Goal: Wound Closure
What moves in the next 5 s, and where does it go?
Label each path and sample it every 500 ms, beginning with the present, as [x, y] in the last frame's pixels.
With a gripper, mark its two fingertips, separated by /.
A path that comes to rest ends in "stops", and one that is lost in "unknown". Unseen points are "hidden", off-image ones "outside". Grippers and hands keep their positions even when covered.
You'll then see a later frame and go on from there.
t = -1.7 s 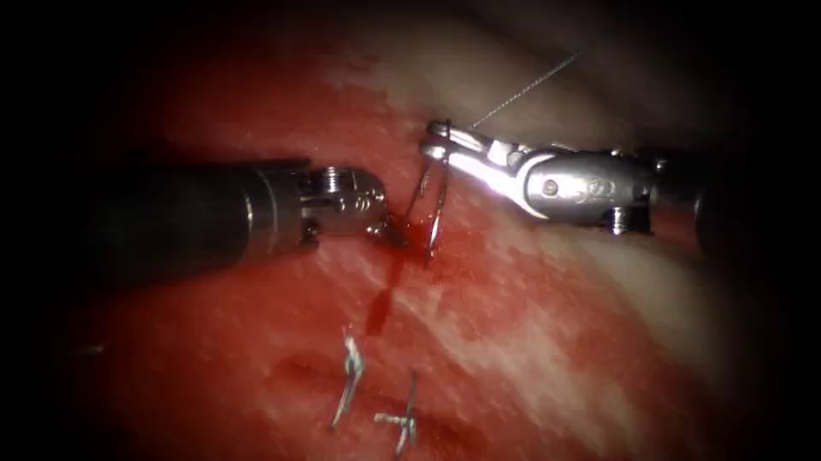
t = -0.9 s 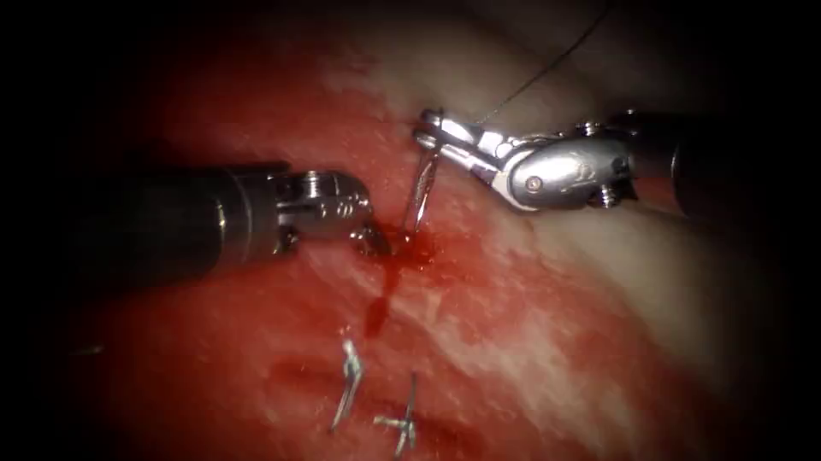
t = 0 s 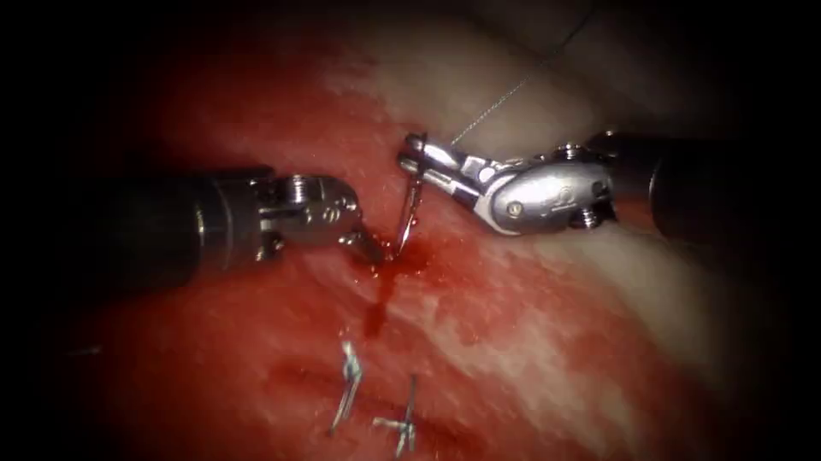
curved suture needle: [408, 219] [408, 224] [407, 227] [407, 229] [404, 233] [398, 239] [394, 242] [394, 247] [392, 258] [389, 270] [392, 271]
left gripper: [384, 259]/[377, 264] [374, 271]/[368, 278] [369, 306]/[362, 313] [378, 324]/[372, 331] [376, 326]/[369, 333] [373, 324]/[366, 332] [373, 322]/[367, 330] [374, 321]/[368, 329] [373, 320]/[366, 329] [371, 319]/[364, 328] [373, 293]/[357, 324]
right gripper: [407, 141]/[399, 160] [407, 148]/[399, 167] [411, 148]/[402, 167] [413, 146]/[403, 165] [411, 151]/[400, 168] [398, 159]/[389, 175] [394, 158]/[385, 175] [388, 158]/[380, 172] [380, 186]/[374, 197] [372, 222]/[368, 229] [400, 229]/[401, 254]

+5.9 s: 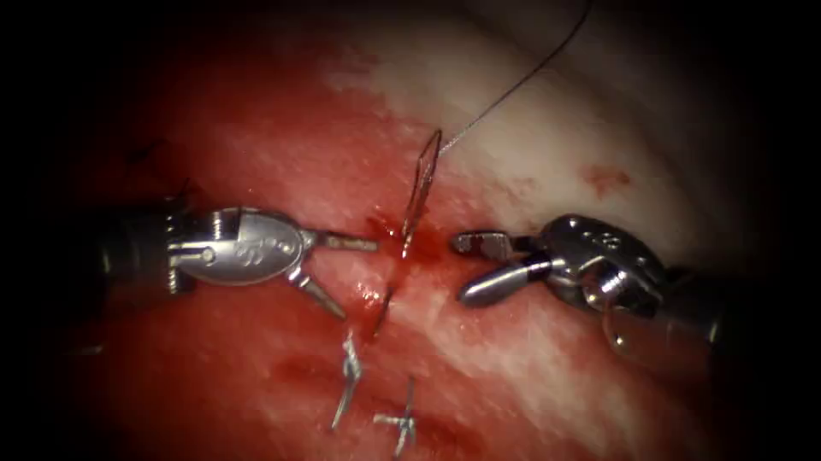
curved suture needle: [398, 273] [398, 273] [401, 266] [403, 259] [400, 269] [381, 275] [362, 261] [336, 228] [309, 194] [303, 186] [299, 203]
grey suture thread: [480, 115] [480, 115] [476, 115] [473, 119] [455, 137] [455, 134] [444, 149] [436, 165] [429, 181] [430, 186] [432, 191]
left gripper: [378, 246]/[345, 316] [400, 268]/[367, 328] [415, 294]/[397, 323] [413, 301]/[405, 320] [402, 300]/[394, 317] [381, 315]/[368, 332] [363, 301]/[346, 321] [340, 268]/[326, 293] [316, 236]/[306, 264] [306, 228]/[297, 257] [295, 245]/[286, 274]
right gripper: [452, 243]/[459, 300] [473, 240]/[481, 296] [468, 249]/[475, 305] [464, 253]/[470, 310] [458, 257]/[464, 312] [449, 260]/[454, 315] [445, 265]/[449, 321] [427, 253]/[425, 312] [410, 242]/[402, 303] [395, 243]/[388, 284] [385, 269]/[382, 280]

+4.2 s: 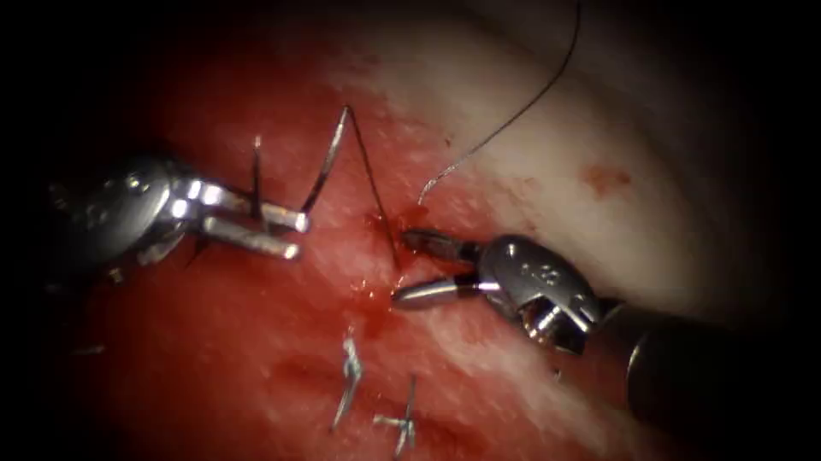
curved suture needle: [299, 181] [305, 189] [281, 224] [236, 261] [203, 262] [179, 246] [161, 232] [168, 224] [169, 222] [153, 221] [116, 217]
grey suture thread: [426, 187] [433, 185] [425, 204] [405, 244] [397, 233] [399, 186] [400, 151] [399, 162] [396, 171] [383, 179] [356, 187]
left gripper: [307, 223]/[298, 252] [306, 231]/[296, 260] [275, 267]/[267, 295] [218, 310]/[211, 336] [178, 311]/[172, 337] [155, 290]/[148, 317] [137, 271]/[131, 299] [145, 261]/[139, 287] [145, 259]/[140, 284] [126, 258]/[122, 284] [86, 252]/[82, 279]
right gripper: [403, 237]/[393, 300] [390, 248]/[384, 274] [386, 301]/[383, 312] [381, 373]/[378, 384] [379, 365]/[376, 376] [382, 310]/[379, 321] [385, 269]/[382, 280] [385, 284]/[381, 295] [384, 298]/[381, 311] [392, 299]/[388, 326] [411, 276]/[406, 339]

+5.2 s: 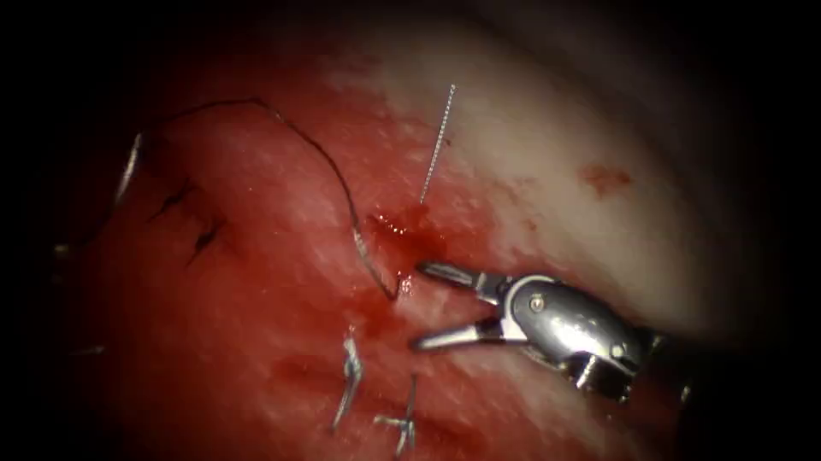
curved suture needle: [101, 215] [106, 218] [109, 222] [110, 223] [111, 224] [120, 231] [146, 254] [187, 289] stops
grey suture thread: [345, 191] [345, 191] [345, 191] [345, 191] [344, 191] [346, 191] [356, 181] [372, 163] [372, 163] [372, 164] [378, 171]
left gripper: [69, 250]/[65, 277] [75, 256]/[71, 282] [79, 259]/[75, 286] [81, 260]/[77, 287] [84, 261]/[79, 287] [94, 266]/[88, 293] [100, 250]/[89, 295] [119, 190]/[104, 273] [212, 104]/[222, 201] [227, 116]/[254, 170] [240, 148]/[260, 181]
right gripper: [419, 268]/[413, 344] [450, 175]/[434, 234] [442, 128]/[418, 165] [427, 133]/[409, 161] [416, 146]/[409, 160] [419, 135]/[410, 161] [421, 128]/[410, 170] [431, 132]/[419, 188] [480, 126]/[461, 190] [488, 125]/[468, 190] [472, 138]/[453, 199]

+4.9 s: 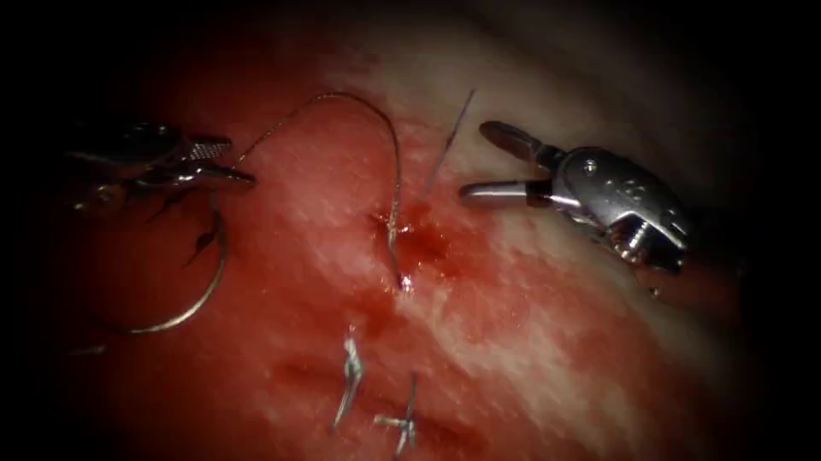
curved suture needle: [189, 291] [198, 282] [208, 273] [203, 281] [198, 290] [192, 298] [223, 247] [247, 231] [260, 269] [278, 268] [295, 266]
grey suture thread: [372, 166] [401, 187] [430, 207] [420, 213] [410, 218] [400, 223] [398, 214] [403, 209] [418, 209] [423, 204] [428, 199]
left gripper: [231, 145]/[254, 181] [275, 159]/[286, 183] [318, 174]/[318, 186] [315, 187]/[315, 200] [311, 201]/[312, 214] [308, 214]/[309, 228] [336, 174]/[336, 186] [357, 170]/[357, 181] [367, 219]/[367, 232] [384, 215]/[384, 228] [401, 210]/[400, 223]
right gripper: [481, 128]/[460, 193] [436, 176]/[424, 224] [391, 224]/[387, 255] [376, 205]/[366, 251] [361, 186]/[345, 248] [346, 166]/[323, 245] [334, 189]/[319, 269] [344, 190]/[326, 265] [386, 160]/[349, 218] [402, 149]/[368, 195] [419, 139]/[387, 172]

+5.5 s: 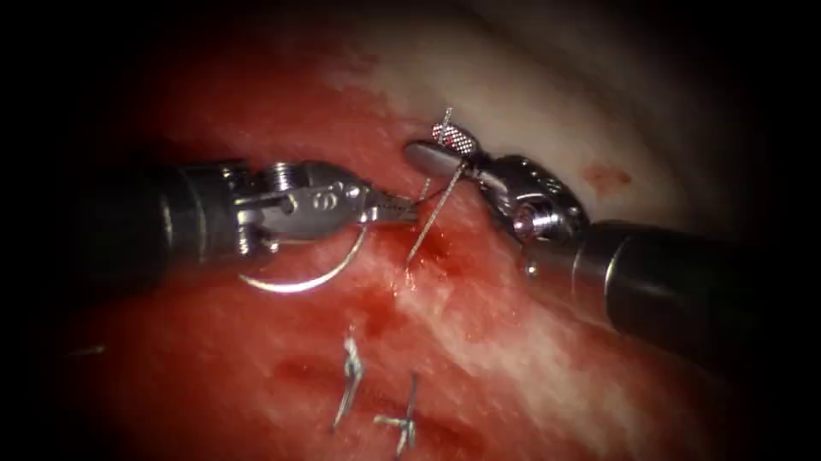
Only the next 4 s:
curved suture needle: [312, 265] [259, 224] [277, 100] [295, 33] [302, 15] [307, 9] [304, 11] [296, 15] [294, 22]
grey suture thread: [432, 195] [426, 193] [415, 186] [416, 173] [414, 170] [410, 175] [408, 177] [408, 183] [408, 195]
left gripper: [418, 206]/[417, 219] [372, 143]/[372, 155] [385, 50]/[383, 59] [404, 0]/[402, 6] outside outside outside outside outside
right gripper: [435, 128]/[405, 150] [416, 159]/[409, 168] [401, 230]/[393, 241] [401, 282]/[393, 293] [389, 323]/[382, 333] [377, 349]/[370, 359] [374, 359]/[367, 370] [382, 368]/[374, 380] [380, 384]/[372, 398]

